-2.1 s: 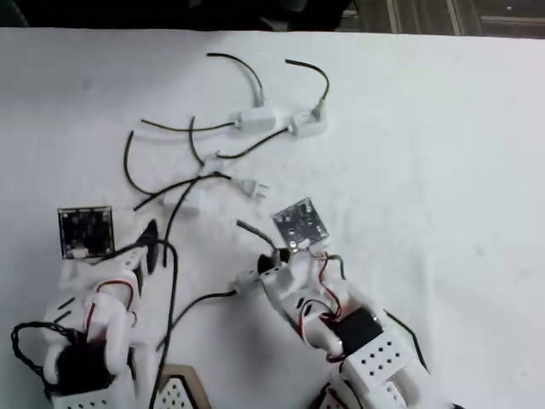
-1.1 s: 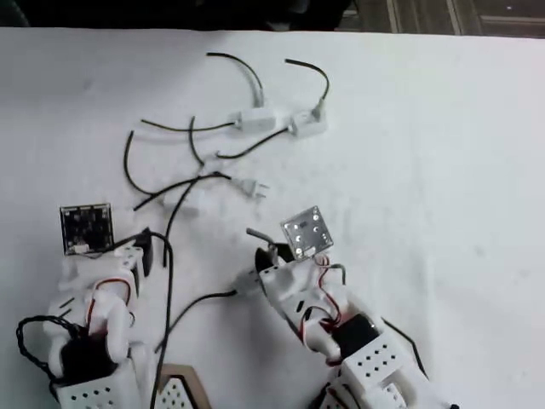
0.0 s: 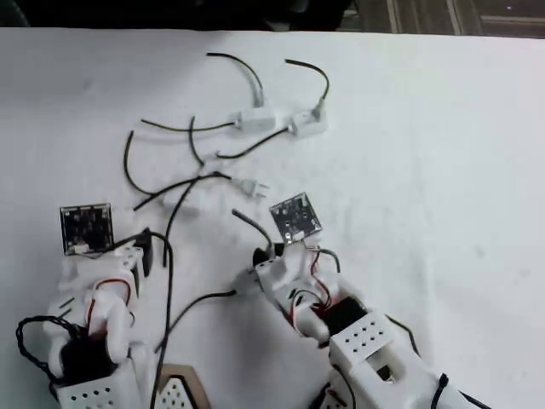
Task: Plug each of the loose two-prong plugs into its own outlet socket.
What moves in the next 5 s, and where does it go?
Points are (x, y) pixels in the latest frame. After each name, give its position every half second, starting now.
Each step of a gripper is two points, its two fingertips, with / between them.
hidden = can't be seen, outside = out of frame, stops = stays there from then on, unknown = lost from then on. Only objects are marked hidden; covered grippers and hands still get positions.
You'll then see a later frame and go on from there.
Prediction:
white two-prong plug with black cord: (272, 264) (276, 257) (272, 265) (273, 268) (274, 270) (274, 271) (280, 270) (287, 268) (289, 270) (286, 272) (280, 266)
white outlet socket with black cord: (258, 279) (258, 279) (258, 281) (258, 283) (260, 288) (263, 292) (269, 288) (277, 282) (279, 286) (277, 295) (272, 301)
right gripper: (258, 251)/(278, 245) (261, 242)/(282, 237) (258, 251)/(279, 245) (260, 254)/(280, 248) (261, 257)/(281, 252) (262, 261)/(281, 256) (269, 262)/(287, 257) (277, 262)/(294, 257) (279, 269)/(297, 262) (276, 277)/(296, 268) (272, 275)/(293, 264)

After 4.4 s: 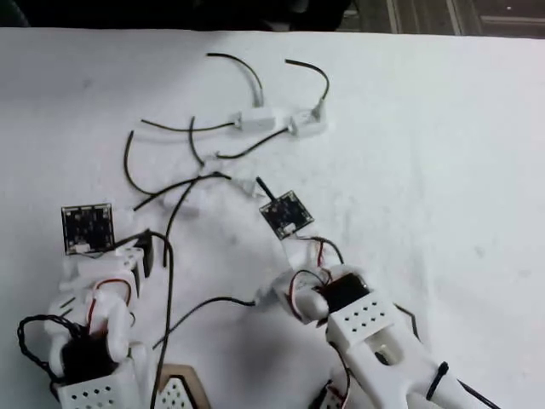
white two-prong plug with black cord: (288, 273) (280, 266) (279, 265) (278, 264) (278, 264) (279, 263) (282, 256) (281, 245) (280, 246) (282, 259) (288, 255)
right gripper: (277, 278)/(296, 269) (272, 275)/(294, 265) (269, 273)/(292, 262) (265, 271)/(291, 259) (263, 268)/(291, 257) (268, 267)/(291, 256) (271, 258)/(291, 249) (270, 249)/(291, 239) (270, 250)/(290, 240) (273, 261)/(293, 252) (279, 255)/(299, 246)

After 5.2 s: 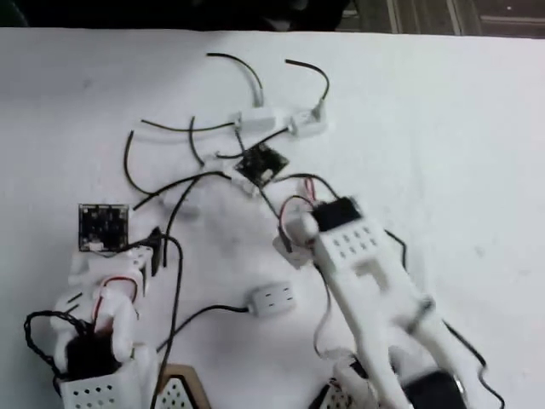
white two-prong plug with black cord: (290, 250) (255, 243) (241, 249) (259, 266) (280, 282) (290, 280) (295, 279) (290, 281) (287, 281) stops
left gripper: (146, 228)/(158, 226) (155, 193)/(196, 199) (202, 207)/(237, 247) (144, 201)/(184, 210) (92, 215)/(102, 210) (95, 219)/(101, 216) stops
right gripper: (281, 249)/(301, 240) (244, 241)/(264, 233) (223, 241)/(247, 235) (244, 269)/(266, 262) (266, 282)/(288, 276) (277, 280)/(298, 274) (281, 278)/(303, 273) (277, 279)/(299, 274) (275, 280)/(297, 275) stops

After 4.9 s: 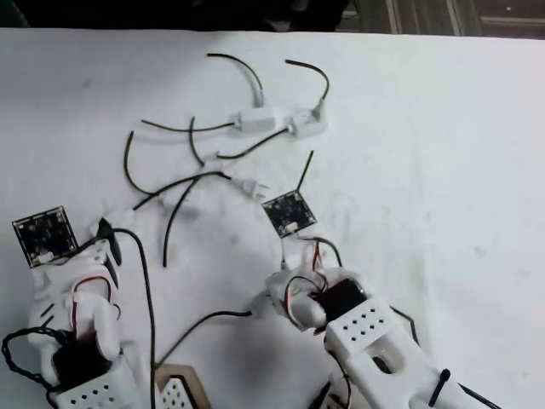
white two-prong plug with black cord: (284, 279) (285, 279) (285, 279) (285, 279) (285, 279) (282, 280) (285, 283) (288, 269) stops
left gripper: (96, 220)/(103, 217) (96, 220)/(103, 217) (96, 220)/(103, 217) (96, 220)/(103, 217) (96, 220)/(103, 217) (96, 220)/(103, 217) (97, 221)/(104, 218) (97, 221)/(104, 218) (122, 225)/(130, 225) (170, 239)/(183, 247) (202, 257)/(221, 277)
right gripper: (272, 282)/(294, 275) (273, 282)/(295, 275) (274, 283)/(295, 275) (275, 284)/(295, 275) (275, 285)/(295, 274) (272, 286)/(292, 275) (274, 292)/(297, 277) (275, 294)/(310, 266) (290, 284)/(326, 260) (323, 268)/(360, 255) (351, 264)/(389, 261)

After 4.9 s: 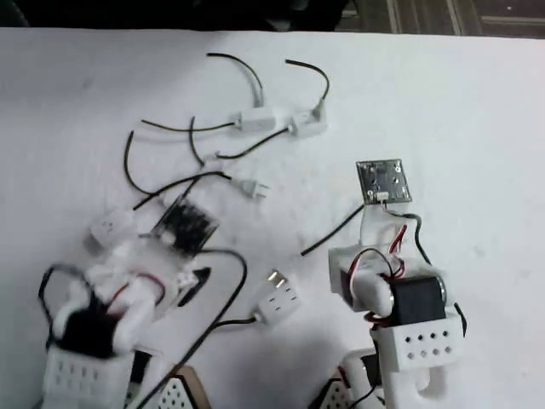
white outlet socket with black cord: (277, 304) (277, 304) (278, 305) (273, 305) (257, 290) (233, 253) (230, 241) stops
left gripper: (192, 251)/(210, 269) (244, 279)/(266, 310) (263, 290)/(288, 331) (264, 291)/(284, 323) (249, 277)/(266, 303) (224, 242)/(241, 267) (218, 224)/(246, 257) (181, 223)/(221, 252) (145, 234)/(189, 251) (136, 241)/(180, 254) (136, 241)/(180, 254)
right gripper: (345, 266)/(383, 261) (375, 257)/(410, 261) (381, 257)/(416, 262) (381, 257)/(416, 262) (381, 257)/(416, 262) (374, 259)/(410, 262) (365, 260)/(402, 262) (331, 262)/(370, 257) (288, 264)/(329, 251) (271, 257)/(312, 248) (276, 255)/(306, 246)

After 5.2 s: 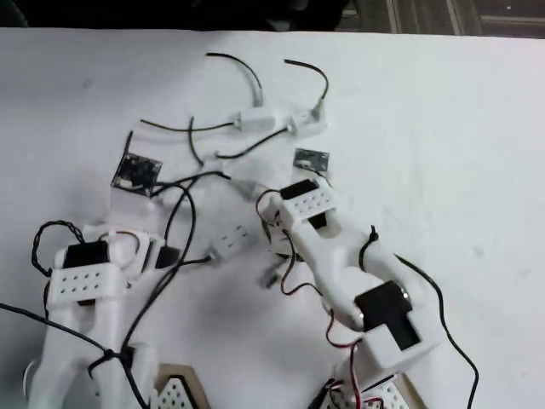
white two-prong plug with black cord: (285, 262) (316, 237) (318, 237) (316, 249) (316, 252) (306, 249) (277, 238) (249, 228) (235, 218) (236, 219) (241, 219)
right gripper: (280, 256)/(304, 245) (307, 241)/(328, 228) (310, 244)/(330, 230) (311, 259)/(329, 243) (316, 266)/(331, 248) (306, 262)/(320, 244) (273, 245)/(289, 232) (239, 228)/(259, 220) (222, 215)/(244, 208) (225, 214)/(245, 209) (230, 213)/(250, 209)

